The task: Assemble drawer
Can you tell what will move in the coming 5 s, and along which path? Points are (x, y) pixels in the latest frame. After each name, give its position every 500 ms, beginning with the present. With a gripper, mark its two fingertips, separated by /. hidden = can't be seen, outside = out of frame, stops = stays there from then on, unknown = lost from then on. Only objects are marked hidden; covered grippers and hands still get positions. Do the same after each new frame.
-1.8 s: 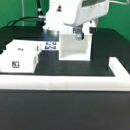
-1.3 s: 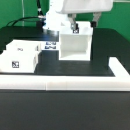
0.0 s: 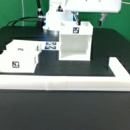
white drawer cabinet housing: (76, 41) (75, 41) (75, 41) (75, 41) (76, 44) (78, 52) (79, 55) (84, 52) (89, 50) (93, 50) (97, 50)
gripper: (81, 25)/(98, 25) (82, 29)/(99, 29) (87, 30)/(93, 30) (89, 30)/(90, 30) (92, 33)/(93, 33) (95, 40)/(96, 40) (97, 42)/(98, 42) (103, 39)/(104, 39) (104, 38)/(105, 38) (101, 38)/(102, 38) (102, 39)/(102, 40)

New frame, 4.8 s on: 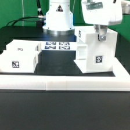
white drawer cabinet housing: (96, 50) (99, 51) (104, 55) (106, 57) (104, 58) stops
gripper: (101, 40)/(102, 40) (102, 42)/(103, 42) (108, 47)/(108, 47) (111, 49)/(111, 49) (109, 48)/(113, 51) (108, 46)/(115, 52) (95, 34)/(109, 35) (88, 30)/(108, 30) (79, 28)/(103, 25) (51, 30)/(74, 29) (45, 34)/(68, 33)

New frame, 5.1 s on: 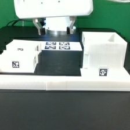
white drawer with knob: (18, 61) (18, 61) (18, 61) (18, 61) (18, 61) (18, 61) (20, 61) (21, 60) (26, 59) (28, 57) (37, 61)
gripper: (44, 34)/(67, 33) (28, 43)/(50, 43) (22, 52)/(43, 52) (22, 55)/(43, 55) (24, 60)/(44, 61) (28, 61)/(44, 61) (35, 61)/(37, 61) (35, 61)/(37, 61) (42, 58)/(43, 58) (41, 57)/(43, 57) (46, 59)/(47, 59)

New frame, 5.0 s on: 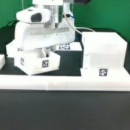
white drawer with knob: (37, 61) (43, 62) (49, 64) (56, 64) (57, 65) (58, 65) (55, 65) (50, 65) (54, 65) (60, 67) (67, 68)
gripper: (46, 59)/(47, 59) (46, 60)/(47, 59) (47, 59)/(47, 59) (48, 60)/(48, 59) (52, 60)/(52, 59) (53, 60)/(54, 60) (52, 61)/(52, 61) (46, 61)/(46, 60) (48, 61)/(49, 61) (54, 63)/(54, 62) (59, 66)/(59, 65)

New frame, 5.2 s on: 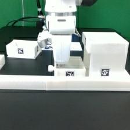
white drawer with knob: (69, 69) (68, 68) (68, 68) (69, 69) (69, 69) (70, 69) (70, 69) (70, 69) (71, 69) (73, 69) (74, 69)
gripper: (60, 66)/(60, 65) (59, 66)/(59, 65) (59, 65)/(58, 65) (60, 66)/(60, 65) (61, 67)/(61, 66) (61, 67)/(61, 67) (61, 66)/(61, 65) (63, 65)/(63, 65) (64, 65)/(64, 65) (66, 66)/(66, 65) (67, 67)/(67, 66)

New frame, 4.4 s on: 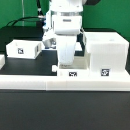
white drawer with knob: (73, 69) (74, 69) (75, 69) stops
gripper: (65, 66)/(65, 65) (66, 66)/(66, 65) (68, 67)/(68, 66) (67, 67)/(67, 63) (63, 55)/(63, 46) (42, 59)/(42, 48) (36, 62)/(35, 50) (45, 68)/(45, 56) (47, 69)/(47, 56) (55, 68)/(54, 56) (56, 69)/(54, 57)

